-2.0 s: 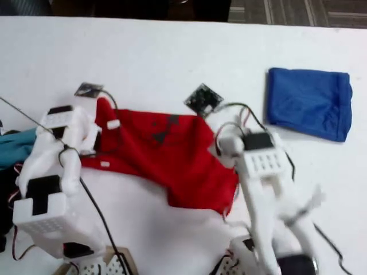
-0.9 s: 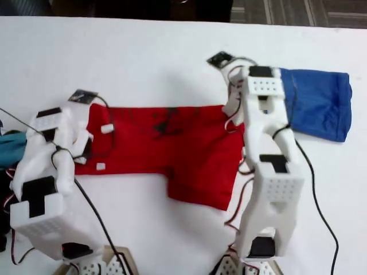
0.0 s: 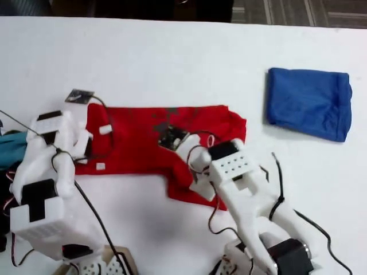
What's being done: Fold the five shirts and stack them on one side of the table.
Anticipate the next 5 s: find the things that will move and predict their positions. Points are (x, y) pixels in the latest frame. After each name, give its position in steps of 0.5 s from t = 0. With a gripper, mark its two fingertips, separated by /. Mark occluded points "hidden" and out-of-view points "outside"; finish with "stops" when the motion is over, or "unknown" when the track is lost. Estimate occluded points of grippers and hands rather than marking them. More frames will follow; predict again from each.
right gripper: (194, 184)/(206, 175) (192, 186)/(204, 176) (200, 180)/(209, 173) (206, 177)/(213, 171) (205, 181)/(213, 175) (205, 188)/(215, 181) (205, 195)/(215, 187) (198, 198)/(209, 189) (186, 209)/(197, 197) (185, 208)/(195, 198) (187, 196)/(191, 193)

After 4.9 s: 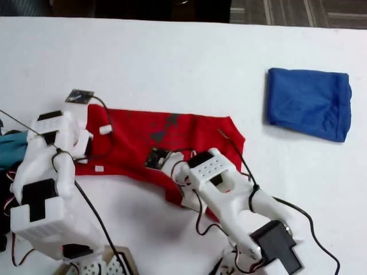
red shirt: (163, 155) (161, 152) (158, 142) (156, 142) stops
left gripper: (82, 135)/(85, 136) (82, 135)/(85, 136) (82, 135)/(85, 136) (82, 135)/(85, 136) (82, 135)/(85, 136) (82, 135)/(85, 136) (82, 135)/(85, 136) (82, 135)/(85, 136) (82, 135)/(85, 136) (58, 127)/(64, 132) (17, 133)/(24, 138)
right gripper: (186, 201)/(190, 198) (191, 178)/(195, 175) (192, 143)/(196, 141) (202, 113)/(209, 112) (192, 135)/(201, 129) (181, 147)/(191, 139) (174, 132)/(183, 126) (186, 126)/(195, 120) (217, 132)/(226, 127) (233, 127)/(243, 123) (235, 128)/(245, 124)

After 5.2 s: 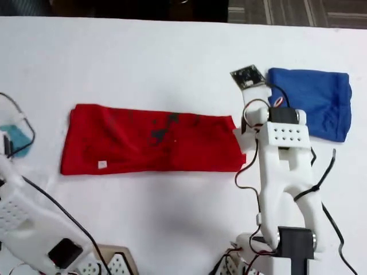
red shirt: (154, 142) (154, 142) (154, 142) (155, 142) (159, 142) (126, 145) (142, 144) (164, 143) (166, 145) stops
left gripper: (0, 141)/(7, 144) (14, 119)/(30, 129) (46, 121)/(59, 129) (77, 123)/(88, 129) (89, 125)/(93, 127) (60, 122)/(63, 124) (118, 119)/(121, 121) (185, 130)/(188, 132) (196, 133)/(201, 136) (191, 126)/(198, 131) (183, 127)/(188, 130)
right gripper: (235, 131)/(245, 127) (233, 154)/(244, 149) (246, 162)/(256, 159) (258, 171)/(267, 168) (251, 190)/(258, 187) (250, 201)/(256, 199) (252, 203)/(259, 202) stops

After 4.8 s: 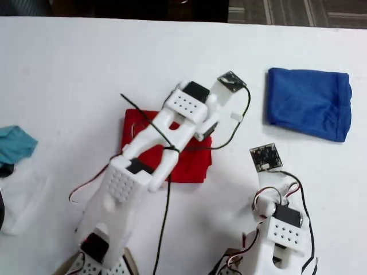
red shirt: (165, 146) (165, 146) (165, 146) (163, 146) (162, 146) (162, 146) (162, 146) (168, 144) (173, 143) (177, 143) (188, 143)
left gripper: (195, 130)/(201, 133) (164, 123)/(169, 126) (138, 117)/(142, 119) (131, 119)/(136, 122) (113, 110)/(118, 112) (94, 143)/(99, 145) (87, 161)/(91, 162) (85, 165)/(89, 166) stops
right gripper: (252, 203)/(259, 202) (252, 203)/(259, 202) (252, 203)/(259, 202) (252, 203)/(259, 202) (254, 199)/(260, 198) (218, 165)/(227, 160) (186, 163)/(196, 156) (190, 154)/(199, 148) (190, 135)/(204, 131) (187, 126)/(203, 122) (203, 129)/(214, 126)

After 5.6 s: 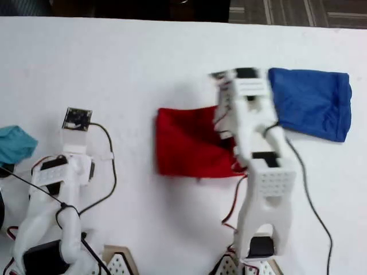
red shirt: (202, 142) (248, 123) (294, 104) (313, 97) stops
teal shirt: (13, 145) (13, 145) (13, 145) (13, 145) (13, 145) (13, 145) (13, 145) (13, 145) (13, 146) (13, 117) (61, 122)
black shirt: (2, 189) (2, 189) (2, 189) (2, 189) (2, 189) (2, 189) (2, 189) (2, 189) (2, 189) (2, 187) (5, 180)
right gripper: (222, 133)/(227, 132) (268, 117)/(272, 115) (313, 100)/(317, 98) (329, 94)/(334, 92) (350, 96)/(360, 97) (345, 74)/(358, 77) (298, 122)/(310, 121) (251, 169)/(262, 165) (240, 183)/(250, 179) (238, 192)/(245, 189) (238, 195)/(245, 192)

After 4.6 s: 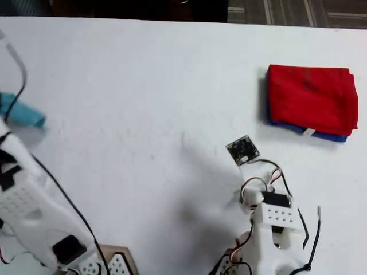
teal shirt: (13, 110) (73, 125) (122, 140) (127, 155) (126, 154) (126, 154) (126, 154) (127, 153) (128, 153) (152, 154) (166, 156)
black shirt: (2, 186) (6, 178) (9, 172) (9, 172) (9, 172) (9, 172) hidden hidden hidden (2, 175) (2, 175)
left gripper: outside outside (113, 127)/(118, 129) (86, 143)/(92, 146) (97, 160)/(108, 169) (94, 151)/(106, 161) (77, 150)/(88, 158) (56, 152)/(67, 159) (36, 154)/(45, 159) (49, 154)/(59, 159) (64, 147)/(75, 152)
right gripper: (237, 194)/(244, 191) (238, 195)/(245, 192) (238, 196)/(245, 193) (238, 196)/(245, 193) (238, 195)/(245, 193) (241, 179)/(250, 176) (222, 170)/(230, 167) (197, 164)/(204, 161) (172, 158)/(177, 155) (215, 144)/(221, 140) (234, 156)/(246, 148)

